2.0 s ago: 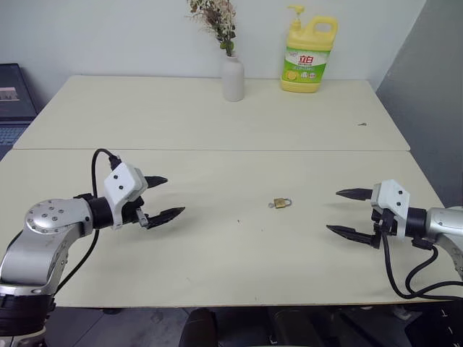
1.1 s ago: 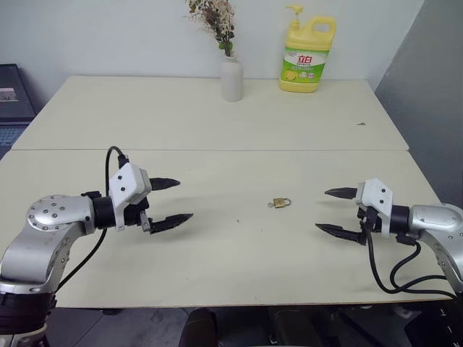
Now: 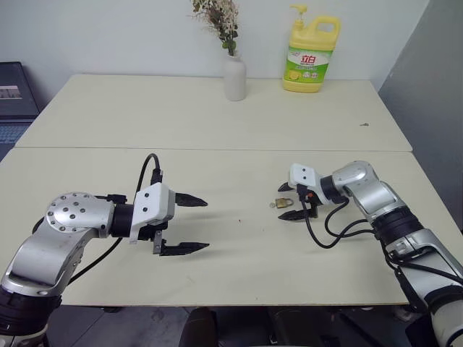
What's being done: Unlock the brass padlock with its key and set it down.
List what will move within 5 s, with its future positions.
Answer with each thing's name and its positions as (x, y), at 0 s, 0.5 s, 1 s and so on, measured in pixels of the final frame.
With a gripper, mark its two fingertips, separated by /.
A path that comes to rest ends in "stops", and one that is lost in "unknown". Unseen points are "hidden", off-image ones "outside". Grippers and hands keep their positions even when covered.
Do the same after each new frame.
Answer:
brass padlock: (282, 203) (282, 202) (288, 198) (291, 178) (282, 165) (267, 163) (264, 166) (264, 167) (264, 168) (261, 173) (260, 174)
small silver padlock key: (272, 205) (271, 203) (277, 198) (280, 177) (269, 164) (254, 162) (252, 166) (252, 168) (252, 169) (249, 173) (248, 174)
left gripper: (208, 204)/(210, 244) (210, 205)/(211, 245) (211, 193)/(216, 229) (214, 178)/(222, 211) (227, 161)/(239, 191) (242, 150)/(254, 178) (245, 151)/(255, 178) (255, 166)/(257, 169) (255, 168)/(257, 171) (252, 171)/(252, 175) (251, 170)/(252, 177)
right gripper: (277, 191)/(278, 217) (276, 197)/(276, 207) (282, 192)/(281, 203) (286, 171)/(284, 182) (277, 156)/(274, 169) (263, 153)/(261, 168) (260, 157)/(258, 171) (259, 158)/(258, 173) (259, 160)/(258, 174) (255, 164)/(255, 180) (255, 165)/(254, 181)

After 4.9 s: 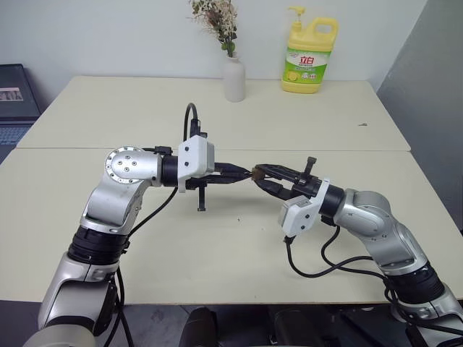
brass padlock: (260, 174) (260, 174) (261, 174) (261, 173) (259, 173) (256, 173) (253, 173) (255, 177) (255, 180) (255, 184) (253, 184)
left gripper: (251, 172)/(251, 176) (250, 163)/(256, 184) (255, 167)/(260, 180) (260, 170)/(264, 176) (256, 170)/(261, 176) (252, 169)/(257, 176) (249, 169)/(254, 176) (250, 173)/(255, 181) (250, 175)/(255, 184) stops
right gripper: (255, 166)/(254, 181) (255, 165)/(254, 181) (255, 165)/(254, 181) (255, 165)/(255, 181) (258, 167)/(258, 180) (263, 171)/(262, 178) (264, 175)/(263, 178) (265, 173)/(264, 176) (264, 173)/(264, 177) (260, 180)/(260, 183) (261, 185)/(261, 188)

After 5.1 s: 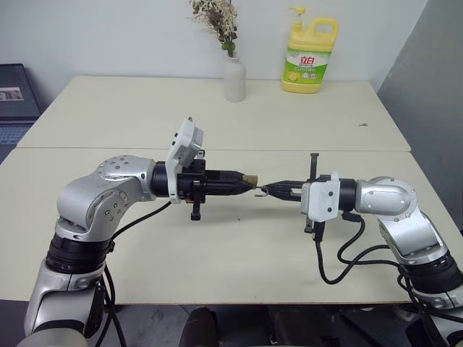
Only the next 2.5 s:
brass padlock: (252, 184) (250, 184) (246, 197) (239, 209) (234, 212) (231, 213)
left gripper: (247, 176)/(254, 187) (245, 178)/(251, 187) (241, 193)/(247, 199) (235, 204)/(241, 210) (226, 203)/(238, 216) (213, 198)/(227, 218)
right gripper: (262, 186)/(261, 189) (281, 199)/(280, 205) (279, 199)/(278, 229) (277, 203)/(277, 246) (277, 205)/(277, 247) (277, 209)/(279, 250)

